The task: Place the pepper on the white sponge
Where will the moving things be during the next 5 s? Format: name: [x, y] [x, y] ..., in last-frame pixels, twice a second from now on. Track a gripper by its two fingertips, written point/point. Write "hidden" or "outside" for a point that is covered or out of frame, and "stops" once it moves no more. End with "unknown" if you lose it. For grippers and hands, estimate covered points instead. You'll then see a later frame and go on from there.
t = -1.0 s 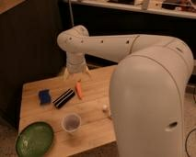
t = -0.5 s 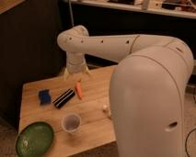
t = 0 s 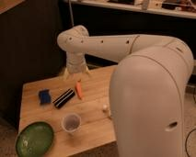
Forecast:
robot's right gripper: [67, 82]/[88, 77] [67, 82]/[88, 77] [67, 82]/[88, 77] [66, 82]/[88, 76] [59, 69]/[80, 63] [56, 66]/[75, 61] [66, 71]/[84, 68] [69, 76]/[87, 74] [66, 82]/[83, 79] [66, 85]/[83, 83] [67, 87]/[83, 85]

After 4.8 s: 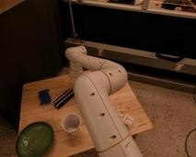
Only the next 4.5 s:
orange pepper: hidden hidden hidden [65, 83] [49, 85] [45, 89] [44, 92] [44, 96] stops
robot's right gripper: [66, 86]/[83, 83] [72, 87]/[81, 86] [73, 85]/[76, 84] [59, 77]/[62, 77] [44, 80]/[47, 80] [42, 85]/[46, 85] [42, 88]/[46, 88] [41, 92]/[45, 91] [36, 94]/[49, 92] [35, 93]/[53, 90]

